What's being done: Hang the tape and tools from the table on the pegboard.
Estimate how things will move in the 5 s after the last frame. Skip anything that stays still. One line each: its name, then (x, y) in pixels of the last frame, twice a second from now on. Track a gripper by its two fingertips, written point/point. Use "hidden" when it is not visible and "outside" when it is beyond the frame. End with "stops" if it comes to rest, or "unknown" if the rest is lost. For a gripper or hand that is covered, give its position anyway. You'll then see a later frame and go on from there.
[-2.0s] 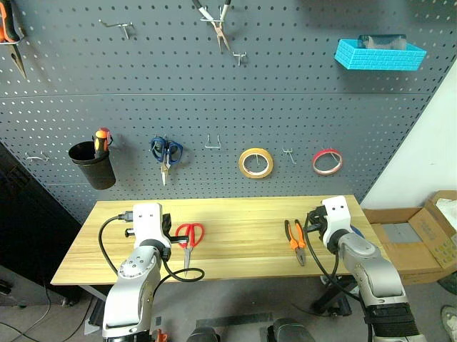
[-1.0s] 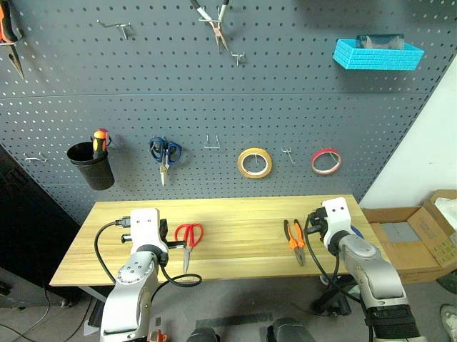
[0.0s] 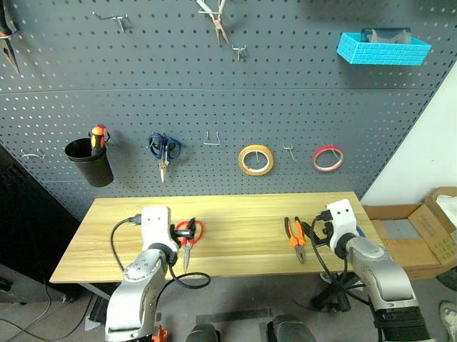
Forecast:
blue tape roll: (350, 234) (338, 218) (337, 213) (334, 206) (327, 190) (320, 174) (298, 161) (286, 158) (276, 155) (277, 148) (286, 141)
orange and black pliers: (296, 239) (291, 224) (290, 220) (289, 217) (286, 219) (283, 220) (283, 226) (286, 230) (290, 234) (287, 227) (289, 222)
red-handled scissors: (189, 242) (178, 236) (175, 233) (173, 232) (172, 236) (171, 239) (173, 243) (177, 244) (181, 246) (178, 239) (177, 234)
blue-handled screwdriver: hidden (140, 242) (136, 240) (134, 240) (133, 244) (133, 248) (136, 250) (140, 250) (145, 249) (141, 245) (139, 240)
left gripper: (193, 218)/(158, 217) (301, 235)/(277, 212) (298, 235)/(276, 211) (292, 232)/(271, 208) (282, 222)/(261, 200) (272, 212)/(250, 192) (259, 200)/(234, 185) (251, 195)/(225, 182) (245, 194)/(218, 184) (241, 249)/(218, 227) (238, 247)/(214, 227)
right gripper: (301, 222)/(336, 215) (323, 232)/(343, 216) (319, 222)/(339, 211) (318, 213)/(332, 205) (311, 203)/(321, 196) (303, 194)/(310, 187) (280, 185)/(291, 175) (266, 185)/(283, 171) (261, 190)/(283, 175) (278, 214)/(306, 204) (276, 216)/(303, 211)

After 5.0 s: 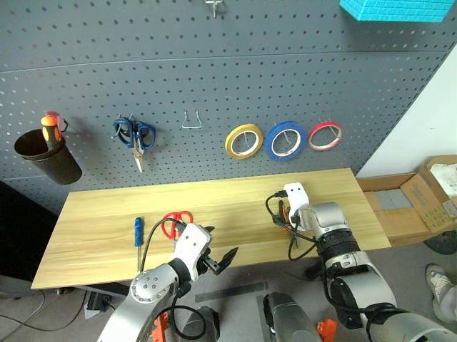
orange and black pliers: (289, 222) (294, 219) (293, 219) (290, 217) (284, 215) (286, 214) (286, 213) (287, 212) (287, 212) (280, 202) (246, 155)
left gripper: (238, 247)/(214, 227) (236, 247)/(211, 227) (238, 241)/(213, 222) (238, 241)/(213, 222) (239, 238)/(214, 219) (240, 237)/(216, 218) (243, 237)/(218, 219) (242, 240)/(217, 222) (241, 243)/(216, 225) (240, 244)/(214, 226) (234, 234)/(205, 217)
right gripper: (276, 216)/(303, 211) (276, 212)/(303, 210) (277, 214)/(302, 207) (264, 198)/(287, 187) (262, 210)/(280, 192) (277, 223)/(298, 200) (286, 222)/(303, 206) (285, 222)/(300, 209) (285, 222)/(297, 212) (278, 213)/(288, 205) (242, 171)/(251, 166)

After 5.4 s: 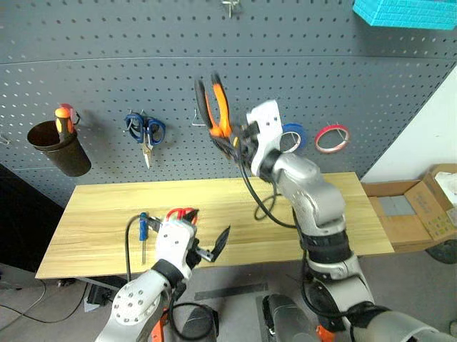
blue tape roll: (287, 140) (293, 145) (302, 135) (302, 129) (300, 129) (298, 128) (299, 132) (297, 135) (295, 137) (298, 140) (301, 145)
orange and black pliers: (218, 118) (207, 60) (208, 42) (211, 52) (211, 71) (211, 89) (214, 94) (213, 98) (214, 103) (218, 105) (224, 110)
red-handled scissors: (181, 231) (186, 230) (186, 222) (187, 217) (186, 217) (185, 217) (185, 220) (184, 221) (177, 221) (178, 227) (183, 231)
blue-handled screwdriver: (144, 236) hidden (149, 224) (148, 220) (146, 221) (144, 221) (147, 222) (148, 224) (150, 226) (151, 226) (156, 227)
left gripper: (230, 226)/(199, 209) (209, 162)/(170, 155) (206, 146)/(164, 141) (202, 163)/(160, 157) (202, 176)/(161, 171) (203, 189)/(163, 185) (198, 219)/(162, 217) (191, 235)/(164, 234) (178, 239)/(163, 236) (176, 240)/(149, 229) (157, 234)/(141, 231)
right gripper: (213, 138)/(222, 135) (197, 78)/(207, 78) (195, 58)/(206, 60) (197, 82)/(211, 77) (196, 124)/(215, 106) (195, 166)/(218, 135) (210, 229)/(218, 194) (222, 262)/(218, 226) (222, 254)/(221, 220) (219, 226)/(229, 195) (210, 199)/(227, 170)

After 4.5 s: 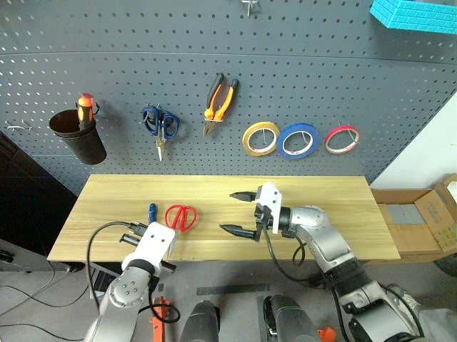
blue tape roll: (298, 140) (301, 145) (299, 142) (301, 141) (304, 141) (305, 141) (305, 142) (306, 144) (307, 146) stops
orange and black pliers: (218, 105) (224, 110) (222, 107) (222, 105) (221, 104) (222, 105) (222, 105) (225, 107) (228, 109) stops
red-handled scissors: (178, 227) (183, 231) (182, 230) (181, 229) (184, 226) (182, 200) (179, 167) (171, 145) (163, 142) stops
left gripper: (176, 240)/(149, 229) (157, 234)/(141, 231) (181, 241)/(153, 236) (190, 241)/(161, 234) (183, 239)/(173, 235) (178, 215)/(173, 214) (175, 187)/(170, 186) (169, 166)/(163, 165) (163, 162)/(158, 161) (161, 161)/(153, 160) (167, 168)/(147, 167)
right gripper: (219, 226)/(229, 195) (210, 199)/(227, 170) (212, 233)/(221, 202) (212, 238)/(220, 206) (212, 234)/(221, 202) (211, 215)/(223, 184) (210, 193)/(227, 161) (207, 174)/(226, 143) stops

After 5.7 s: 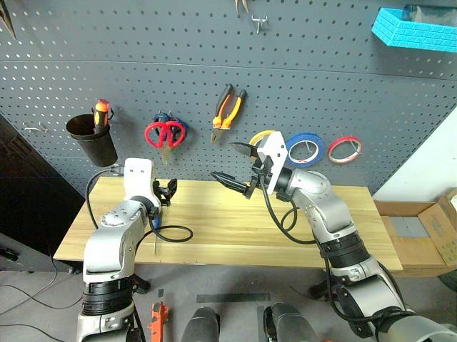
blue tape roll: (304, 150) (304, 146) (305, 141) (305, 136) (301, 134) (305, 136) (307, 141) (308, 137) (308, 133) stops
orange and black pliers: (226, 114) (225, 111) (223, 104) (219, 96) (214, 95) (222, 96) (226, 101) (225, 95) (225, 90) stops
red-handled scissors: (166, 140) (162, 134) (158, 130) (153, 124) (150, 125) (159, 123) (166, 126) (162, 122) (159, 118) stops
blue-handled screwdriver: (156, 228) (156, 226) (154, 224) (150, 221) (135, 205) (80, 119) (9, 30) (26, 40) (44, 49) (54, 64) hidden
left gripper: (175, 179)/(139, 177) (167, 201)/(129, 200) (161, 218)/(127, 217) (162, 217)/(137, 216) (139, 203)/(133, 202) (83, 122)/(76, 120) (17, 32)/(9, 31) (33, 42)/(25, 41) (49, 52)/(41, 51) (60, 65)/(34, 61) (63, 68)/(6, 62)
right gripper: (211, 173)/(229, 144) (206, 196)/(220, 163) (203, 213)/(214, 178) (204, 212)/(216, 180) (199, 202)/(214, 170) (183, 151)/(209, 122) (157, 99)/(191, 75) (161, 110)/(192, 85) (164, 122)/(193, 96) (163, 127)/(192, 101) (174, 132)/(201, 105)

